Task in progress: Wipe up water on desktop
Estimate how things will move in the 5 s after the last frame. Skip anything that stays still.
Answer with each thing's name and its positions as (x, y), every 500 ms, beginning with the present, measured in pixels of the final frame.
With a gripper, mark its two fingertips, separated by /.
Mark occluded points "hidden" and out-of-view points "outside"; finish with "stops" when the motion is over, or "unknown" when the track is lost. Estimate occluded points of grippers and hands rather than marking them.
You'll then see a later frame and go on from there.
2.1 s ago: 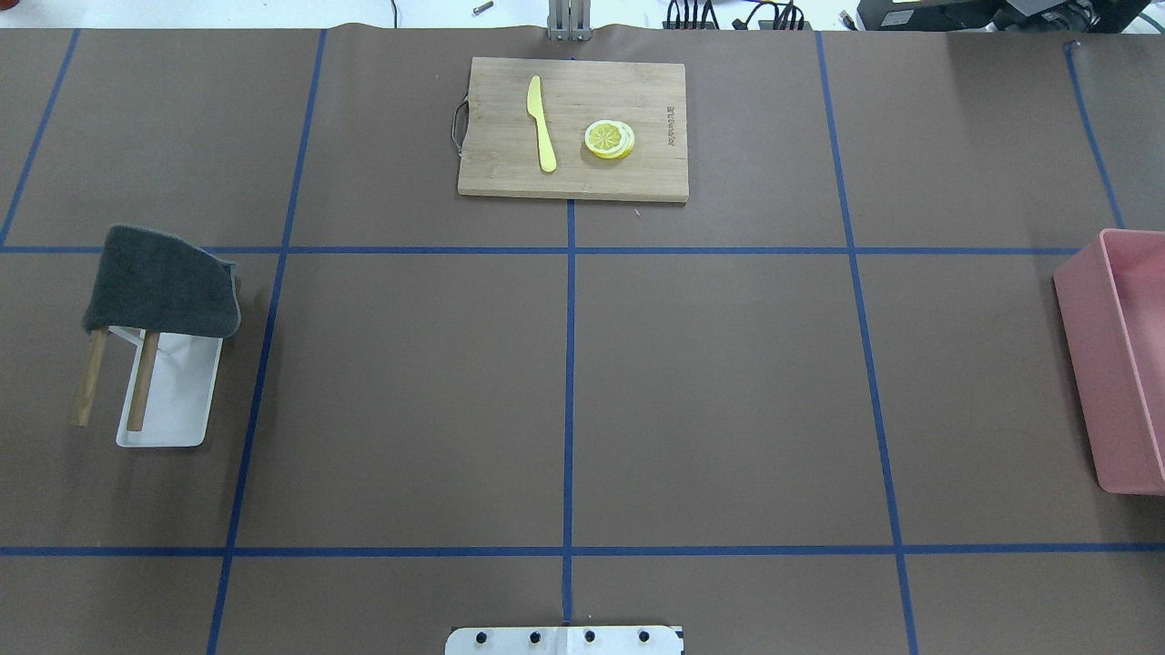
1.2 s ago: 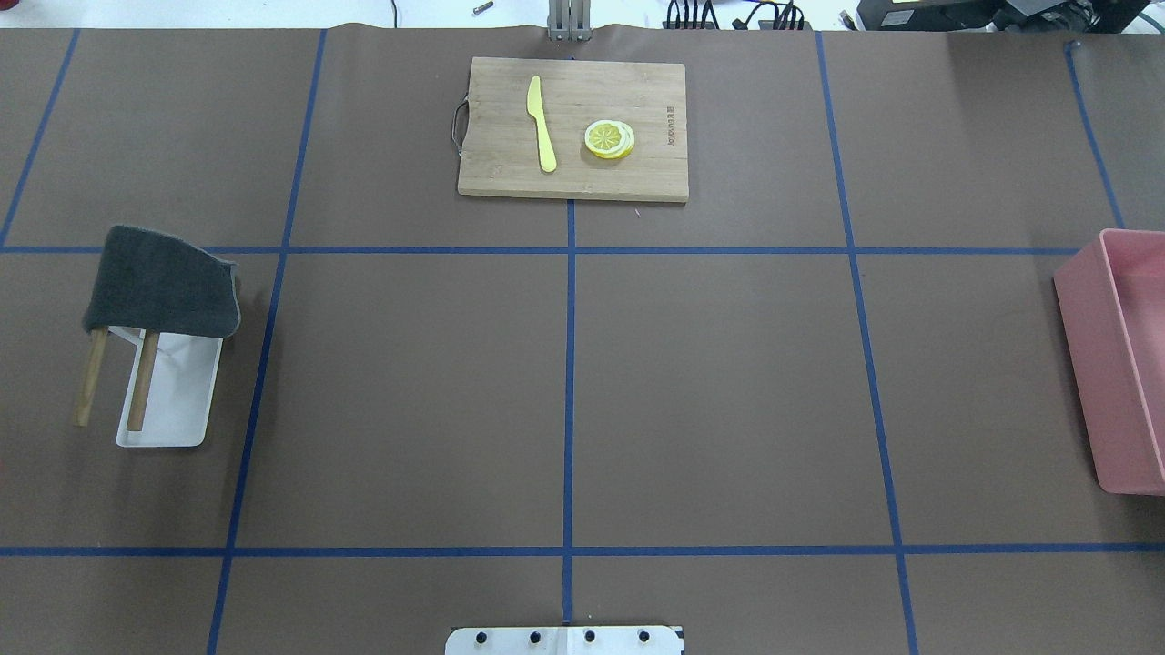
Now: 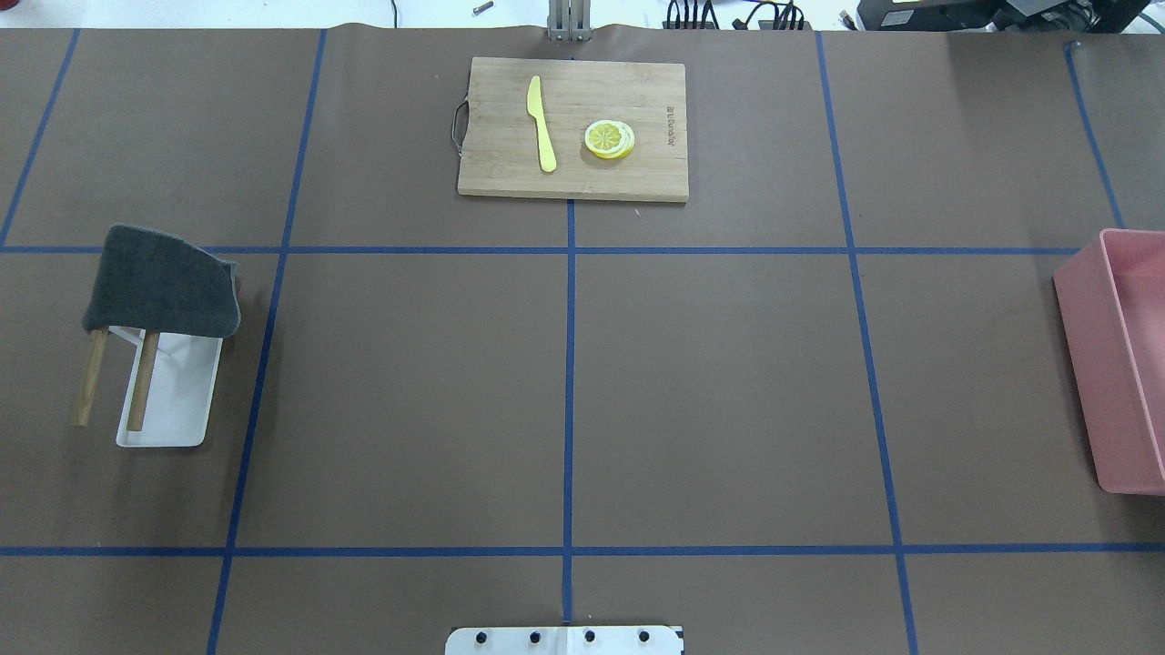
robot's left gripper: outside outside outside outside outside outside outside outside/(5, 182) (36, 241)/(101, 220) (66, 264)/(123, 247) (79, 279)/(132, 265)

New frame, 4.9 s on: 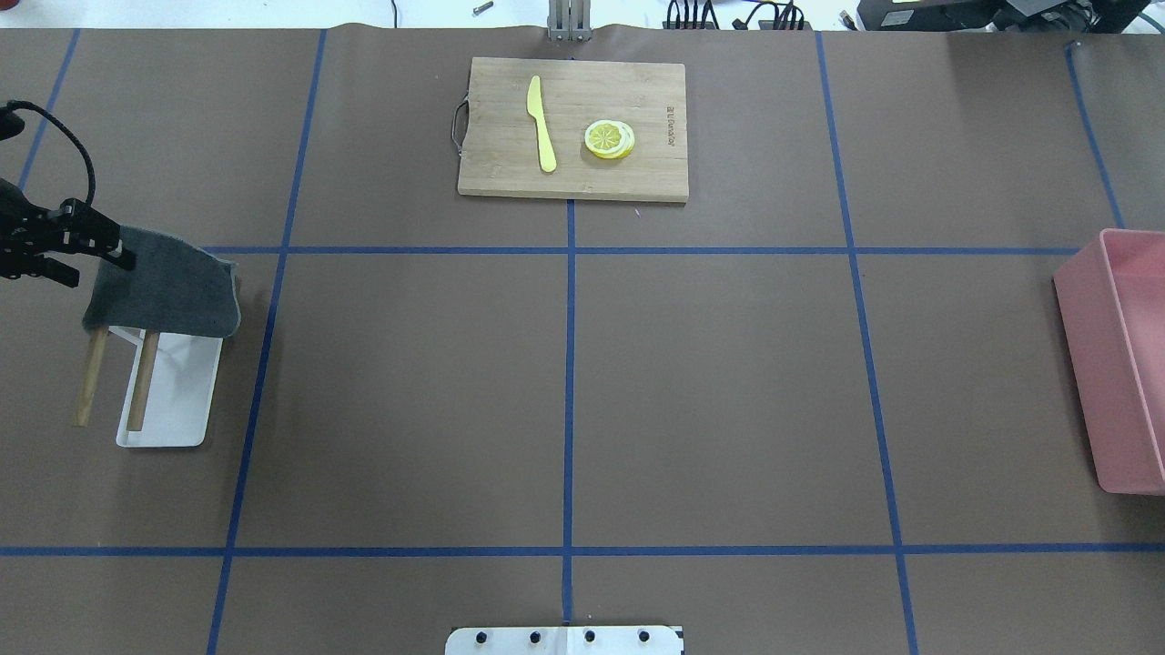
dark grey cloth: (162, 284) (162, 284) (147, 270) (129, 254) (112, 239) (127, 201) (269, 184) (360, 210) (454, 251) (529, 288) (573, 317)
robot's left gripper: (78, 276)/(132, 262) (90, 281)/(126, 271) (104, 280)/(111, 278) (105, 275)/(107, 274) (63, 223)/(65, 222) (127, 144)/(128, 142) (238, 141)/(240, 139) (349, 178)/(350, 176) (446, 226)/(448, 223) (511, 241)/(512, 239) (558, 277)/(559, 274)
robot's right gripper: outside outside outside outside outside outside (1076, 173)/(1136, 160) (907, 172)/(954, 138) (738, 250)/(780, 198) (619, 352)/(663, 293) (599, 372)/(643, 311)

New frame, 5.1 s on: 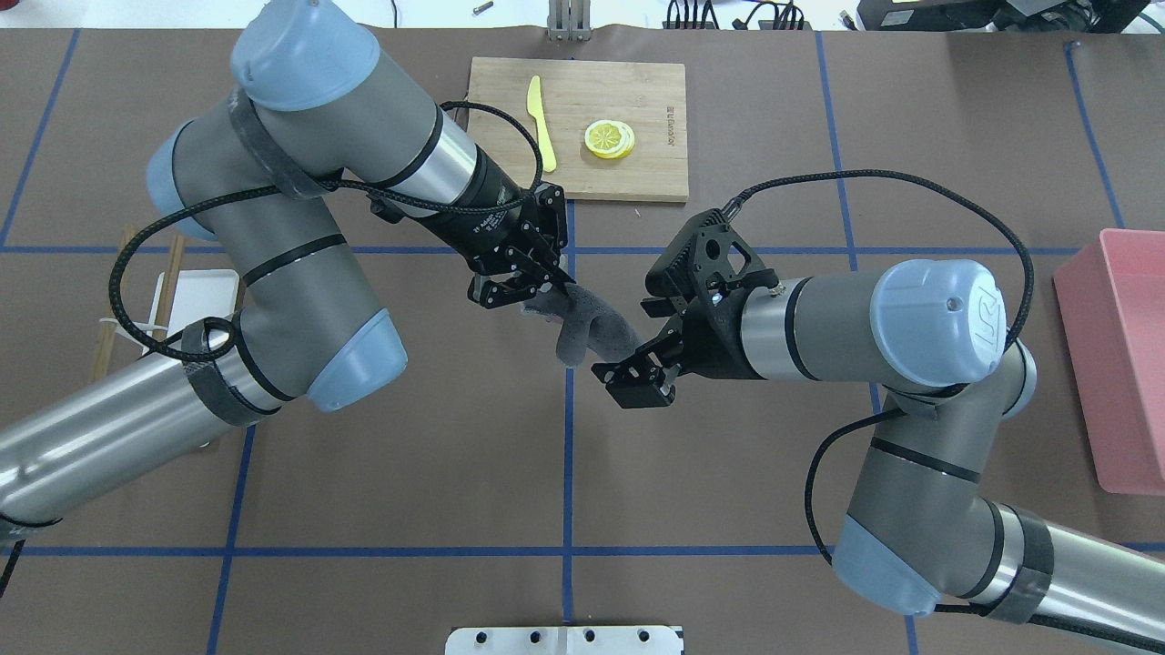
dark grey cloth: (584, 324) (588, 332) (588, 335) (590, 340) (635, 316) (684, 291) (822, 252) (932, 238) (968, 270) (915, 332) (840, 399)
robot's left gripper: (563, 285)/(565, 283) (572, 298)/(574, 296) (573, 299)/(575, 296) (571, 300)/(572, 297) (556, 303)/(568, 288) (429, 233)/(486, 170) (310, 139)/(372, 89) (176, 111)/(243, 91) (91, 113)/(161, 112) (45, 138)/(116, 137) (19, 140)/(94, 138)
robot's right gripper: (598, 372)/(642, 311) (598, 369)/(640, 314) (602, 357)/(627, 326) (613, 341)/(614, 339) (615, 335)/(616, 334) (696, 277)/(697, 276) (842, 232)/(844, 231) (985, 213)/(986, 212) (997, 253)/(998, 252) (904, 334)/(905, 332) (801, 417)/(802, 416)

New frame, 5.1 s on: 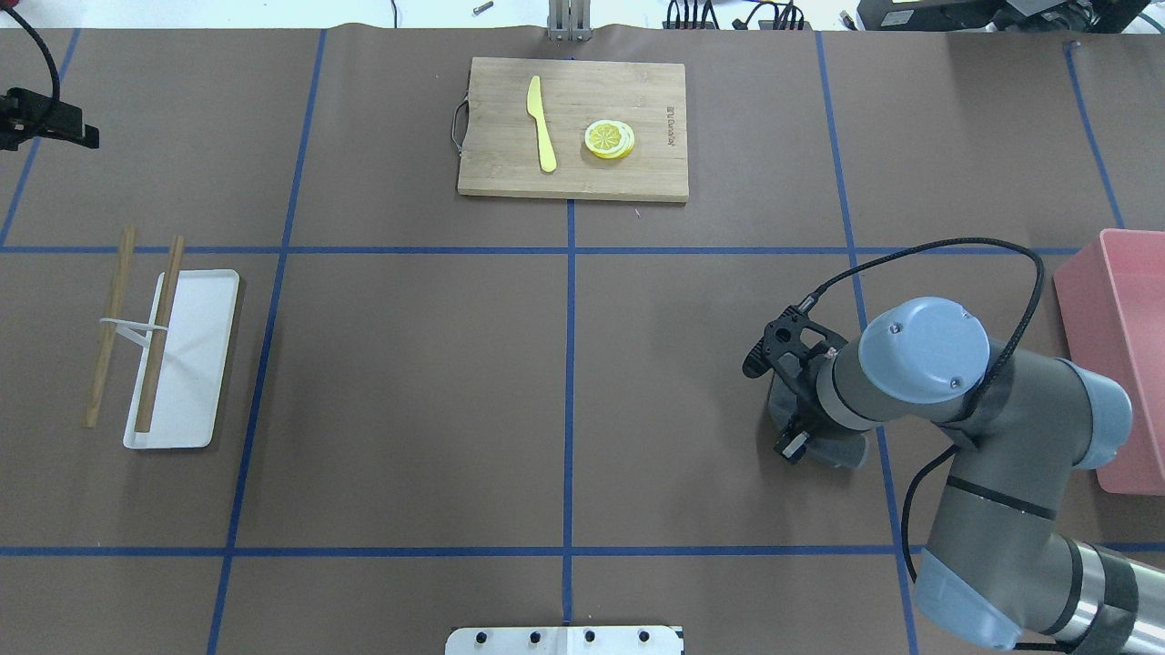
dark grey cloth: (817, 417) (799, 446) (830, 380) (834, 318) (843, 294) (860, 367) (853, 457) (811, 457) (804, 383) (812, 317) (819, 247)
robot's right gripper: (784, 438)/(785, 436) (770, 446)/(771, 445) (814, 338)/(815, 337) (838, 263)/(839, 262) (837, 270)/(838, 269) (834, 379)/(835, 378) (838, 484)/(840, 483) (775, 446)/(776, 445) (785, 342)/(786, 341) (805, 281)/(806, 280) (818, 211)/(820, 210)

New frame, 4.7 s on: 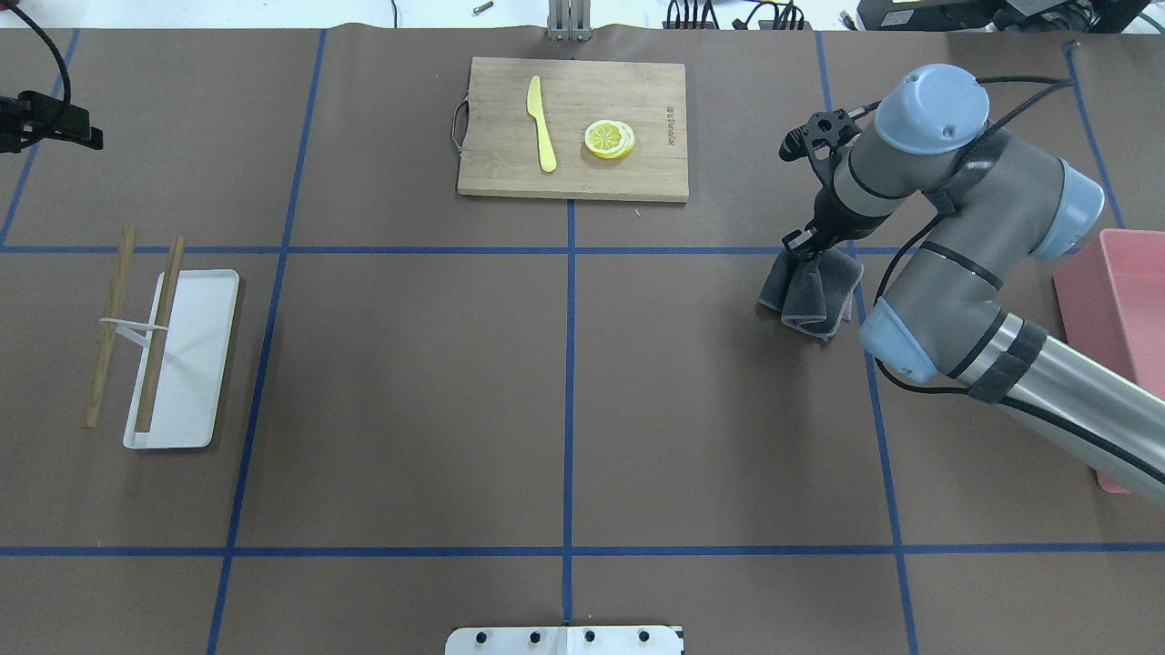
dark grey cloth: (810, 289) (825, 215) (883, 219) (1120, 251) hidden hidden (1158, 382) stops
robot's left gripper: (21, 141)/(96, 139) (19, 144)/(94, 142) (17, 147)/(93, 145) (18, 151)/(93, 149) (15, 156)/(91, 154) (17, 159)/(92, 157) (22, 163)/(97, 161) outside/(33, 198) outside outside outside
robot's right gripper: (807, 256)/(808, 255) (841, 191)/(843, 190) (980, 189)/(982, 188) outside outside outside outside outside outside outside outside

